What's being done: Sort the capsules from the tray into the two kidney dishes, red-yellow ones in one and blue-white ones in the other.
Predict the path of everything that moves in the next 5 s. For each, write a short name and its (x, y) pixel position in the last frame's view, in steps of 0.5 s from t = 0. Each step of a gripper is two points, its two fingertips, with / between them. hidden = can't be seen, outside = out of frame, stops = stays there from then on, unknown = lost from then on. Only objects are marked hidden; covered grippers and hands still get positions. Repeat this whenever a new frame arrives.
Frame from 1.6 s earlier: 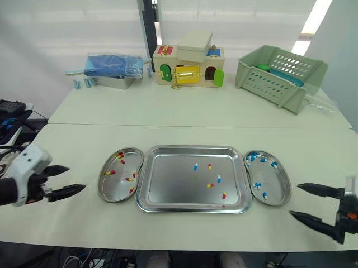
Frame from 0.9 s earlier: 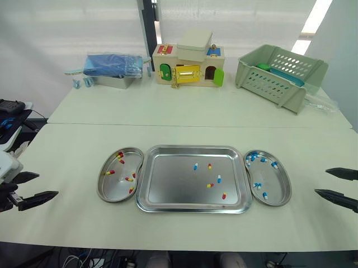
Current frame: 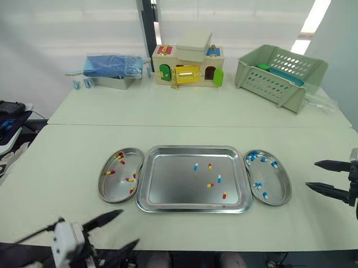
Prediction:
blue-white capsule: (196, 166) (196, 166) (196, 166) (192, 166) hidden hidden hidden (242, 165) (268, 181) (263, 196) (265, 197)
left gripper: (124, 210)/(140, 239) (134, 214)/(154, 242) (133, 212)/(155, 238) (131, 213)/(154, 237) (131, 212)/(154, 236) (131, 211)/(154, 236) (138, 218)/(152, 250) (148, 225)/(148, 267) (148, 223)/(146, 267) (142, 217)/(148, 255) (129, 199)/(145, 227)
right gripper: (314, 164)/(305, 183) (298, 157)/(291, 177) (201, 147)/(192, 168) (194, 160)/(187, 171) (193, 162)/(188, 170) (192, 164)/(189, 170) (208, 162)/(205, 168) (240, 162)/(238, 168) (273, 166)/(267, 177) (282, 161)/(272, 180) (292, 166)/(284, 188)

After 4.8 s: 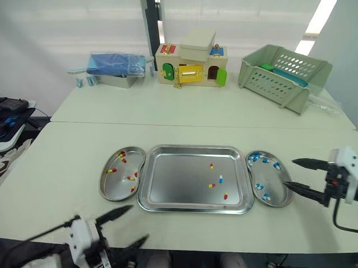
red-yellow capsule: (210, 185) (210, 185) (210, 185) (210, 185) (210, 185) (210, 185) (210, 185) hidden hidden hidden (134, 172)
left gripper: (134, 205)/(149, 234) (123, 189)/(137, 217) (112, 173)/(125, 199) (118, 161)/(129, 186) (184, 164)/(188, 191) (211, 168)/(217, 193) (213, 177)/(217, 193) (212, 180)/(214, 186) (177, 169)/(178, 172) (149, 166)/(155, 172) (125, 165)/(137, 175)
right gripper: (291, 161)/(282, 182) (293, 174)/(285, 197) (295, 187)/(288, 212) (293, 199)/(285, 225) (278, 205)/(264, 232) (273, 208)/(258, 232) (271, 202)/(254, 226) (270, 206)/(253, 230) (260, 208)/(248, 238) (256, 206)/(246, 238) (254, 204)/(246, 236)

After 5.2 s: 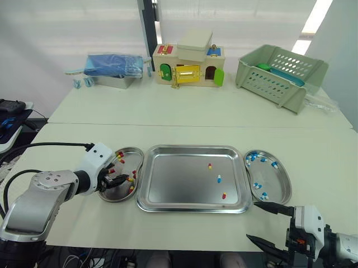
left gripper: (115, 165)/(129, 176) (109, 163)/(126, 178) (57, 173)/(75, 189) (46, 182)/(65, 198) (77, 180)/(93, 202) (97, 185)/(113, 210) (117, 190)/(132, 218) (138, 191)/(153, 220) (166, 175)/(176, 201) (194, 159)/(198, 183) (207, 155)/(210, 176)
right gripper: (253, 203)/(246, 234) (267, 197)/(258, 225) (310, 178)/(302, 198) (310, 175)/(302, 193) (316, 170)/(306, 188) (310, 175)/(302, 195) (305, 180)/(298, 202) (297, 186)/(291, 209) (281, 196)/(271, 219) (265, 205)/(250, 229) (259, 208)/(242, 231)

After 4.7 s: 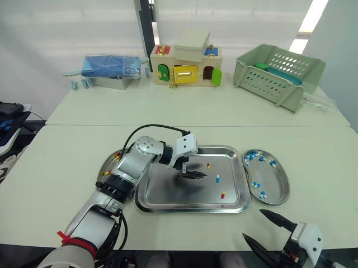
red-yellow capsule: (210, 166) (210, 166) (210, 166) (192, 168) (162, 172) (133, 177) (127, 180) (126, 183) (126, 186) stops
left gripper: (205, 152)/(208, 175) (209, 156)/(212, 177) (211, 161)/(213, 172) (193, 162)/(194, 168) (161, 161)/(163, 166) (129, 160)/(132, 163) (101, 165)/(109, 172) (74, 173)/(88, 184) (47, 180)/(66, 195) (66, 194)/(84, 215) (106, 213)/(118, 245)
right gripper: (259, 209)/(242, 233) (259, 208)/(241, 230) (259, 207)/(241, 228) (256, 205)/(239, 228) (250, 202)/(236, 227) (244, 199)/(234, 227) (262, 193)/(253, 218) (287, 186)/(277, 208) (312, 179)/(301, 198) (320, 176)/(310, 193) (324, 170)/(315, 188)

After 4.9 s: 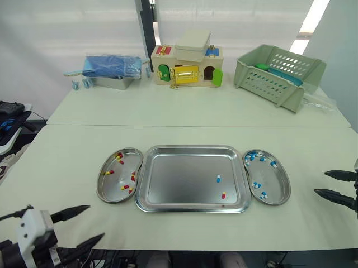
blue-white capsule: (219, 179) (219, 179) (219, 179) (219, 179) (219, 179) (219, 179) hidden hidden (261, 179) (258, 178) (255, 178)
left gripper: (91, 206)/(105, 233) (133, 223)/(148, 259) (136, 218)/(153, 251) (139, 214)/(156, 245) (137, 216)/(155, 246) (135, 215)/(153, 246) (137, 214)/(152, 247) (148, 217)/(157, 256) (150, 214)/(158, 253) (115, 180)/(130, 208) (50, 171)/(72, 190)
right gripper: (324, 173)/(314, 190) (314, 160)/(308, 180) (256, 159)/(252, 180) (219, 163)/(218, 180) (218, 169)/(216, 182) (217, 174)/(216, 183) (221, 166)/(219, 173) (256, 169)/(254, 175) (268, 167)/(263, 182) (286, 164)/(281, 187) (307, 175)/(302, 198)

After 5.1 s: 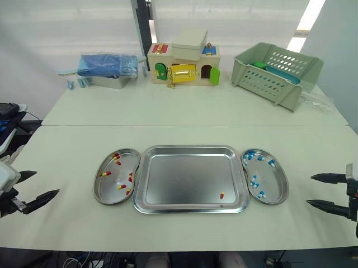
red-yellow capsule: (224, 195) (224, 195) (224, 195) (224, 195) (224, 195) (225, 195) (225, 194) (218, 176) (153, 168) (129, 168) (124, 169)
left gripper: (37, 172)/(60, 190) (54, 174)/(73, 193) (161, 162)/(165, 190) (203, 173)/(203, 201) (228, 181)/(226, 206) (228, 186)/(226, 202) (228, 191)/(227, 199) (220, 173)/(220, 179) (154, 165)/(156, 171) (130, 166)/(134, 171) (125, 166)/(129, 172)
right gripper: (310, 178)/(305, 200) (309, 190)/(306, 214) (274, 203)/(265, 232) (263, 207)/(251, 234) (257, 209)/(242, 235) (255, 207)/(240, 233) (254, 206)/(238, 231) (249, 209)/(236, 239) (246, 209)/(237, 241) (248, 210)/(240, 243) (249, 212)/(242, 244)

